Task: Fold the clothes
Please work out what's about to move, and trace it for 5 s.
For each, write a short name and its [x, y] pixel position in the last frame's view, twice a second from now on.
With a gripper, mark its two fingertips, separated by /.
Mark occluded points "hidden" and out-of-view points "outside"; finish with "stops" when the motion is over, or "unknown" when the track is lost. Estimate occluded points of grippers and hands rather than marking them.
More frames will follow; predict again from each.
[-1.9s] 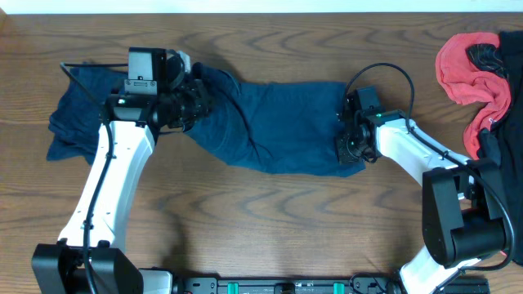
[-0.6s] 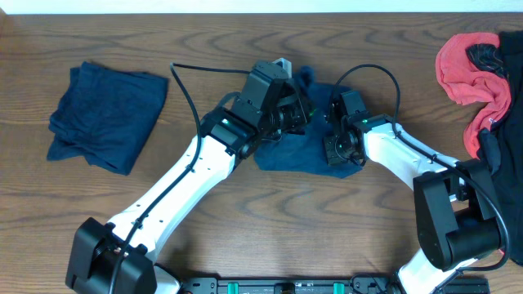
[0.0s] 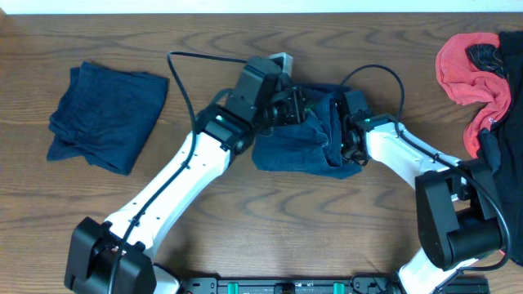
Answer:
navy blue shorts: [306, 129] [303, 128] [303, 128] [303, 128] [303, 128] [305, 128] [308, 130] [310, 131] [313, 132] stops
robot's left gripper: [296, 100]/[310, 99] [243, 115]/[256, 112] [232, 141]/[251, 129] [246, 147]/[265, 133] [254, 154]/[272, 138] [276, 121]/[276, 121] [306, 93]/[307, 93] [331, 103]/[332, 103] [331, 103]/[332, 103] [350, 124]/[357, 126] [269, 98]/[295, 97]
robot's right gripper: [336, 156]/[336, 156] [336, 156]/[336, 156] [336, 156]/[336, 156] [336, 156]/[336, 156] [336, 156]/[336, 156] [336, 156]/[336, 156] [337, 156]/[337, 156] [337, 156]/[337, 156] [365, 138]/[366, 138] [379, 133]/[379, 133] [366, 100]/[366, 100]

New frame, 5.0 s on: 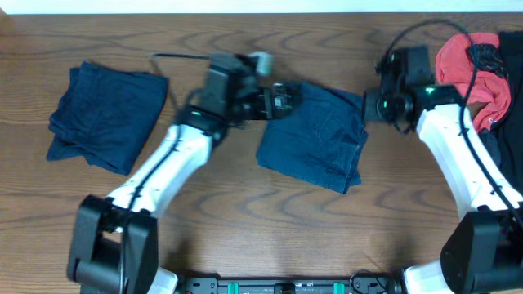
navy blue shorts: [314, 136] [314, 136] [315, 136] [313, 140] [312, 144] [311, 145] [318, 144] [329, 143] [335, 145] [340, 147] [321, 137]
robot's left gripper: [269, 98]/[295, 97] [271, 136]/[282, 135] [274, 151]/[289, 149] [277, 161]/[292, 160] [257, 146]/[281, 142] [249, 126]/[276, 123] [255, 159]/[271, 157] [248, 143]/[279, 139] [259, 105]/[287, 100] [286, 121]/[307, 117] [280, 117]/[280, 117]
robot's right gripper: [366, 100]/[366, 100] [296, 75]/[296, 75] [297, 90]/[297, 90] [330, 89]/[330, 89] [373, 75]/[374, 75] [349, 134]/[350, 134] [348, 140]/[351, 140] [362, 113]/[373, 114] [373, 104]/[387, 104] [374, 108]/[386, 109] [374, 109]/[386, 110]

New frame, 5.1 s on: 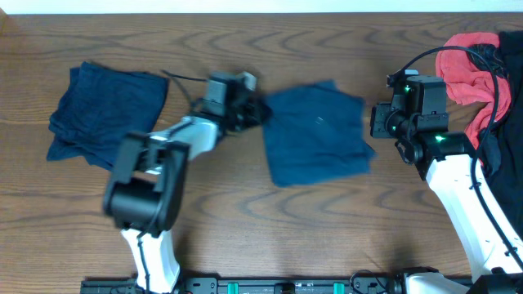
navy blue shorts: [316, 135] [186, 75] [146, 69] [105, 64] [86, 109] [81, 114] [78, 118] [78, 120] stops
robot's left gripper: [263, 105]/[264, 105] [138, 63]/[138, 62] [75, 76]/[76, 75] [53, 58]/[53, 57] [33, 129]/[33, 128] outside/[8, 127] [5, 110]/[9, 103] [42, 158]/[44, 151] [30, 156]/[39, 131] [71, 85]/[97, 63] [128, 122]/[155, 103]
robot's right gripper: [374, 110]/[386, 110] [374, 110]/[386, 111] [375, 111]/[387, 112] [376, 112]/[389, 113] [376, 112]/[389, 113] [377, 116]/[390, 117] [379, 116]/[391, 117] stops

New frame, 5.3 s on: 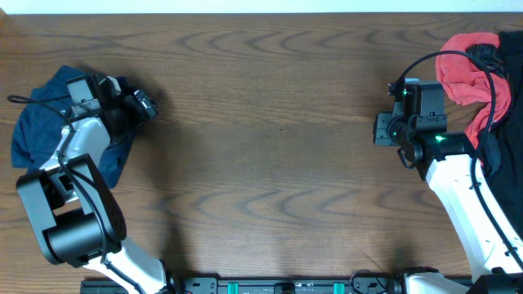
robot's left gripper: [131, 122]/[157, 104] [182, 108]/[218, 105] [182, 139]/[222, 142] [161, 148]/[207, 153] [160, 157]/[205, 162] [160, 158]/[205, 163] [160, 158]/[205, 163] [160, 158]/[205, 163] [160, 158]/[205, 163] [160, 158]/[205, 163] [155, 163]/[200, 166]
robot's right gripper: [379, 120]/[393, 121] [367, 118]/[409, 121] [378, 128]/[420, 134] [405, 152]/[453, 164] [400, 185]/[447, 197] [397, 198]/[443, 209] [404, 176]/[452, 182] [398, 154]/[446, 157] [384, 163]/[429, 163] stops

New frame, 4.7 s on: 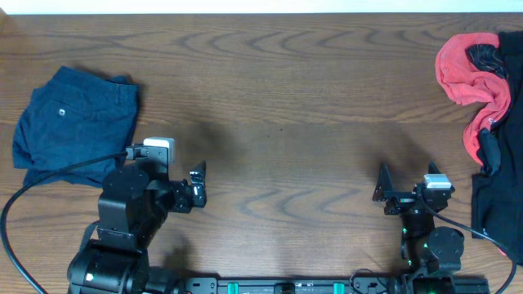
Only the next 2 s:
robot's left gripper: [160, 158]/[205, 163] [136, 175]/[181, 171] [139, 187]/[180, 180] [134, 169]/[176, 163] [135, 168]/[177, 163]

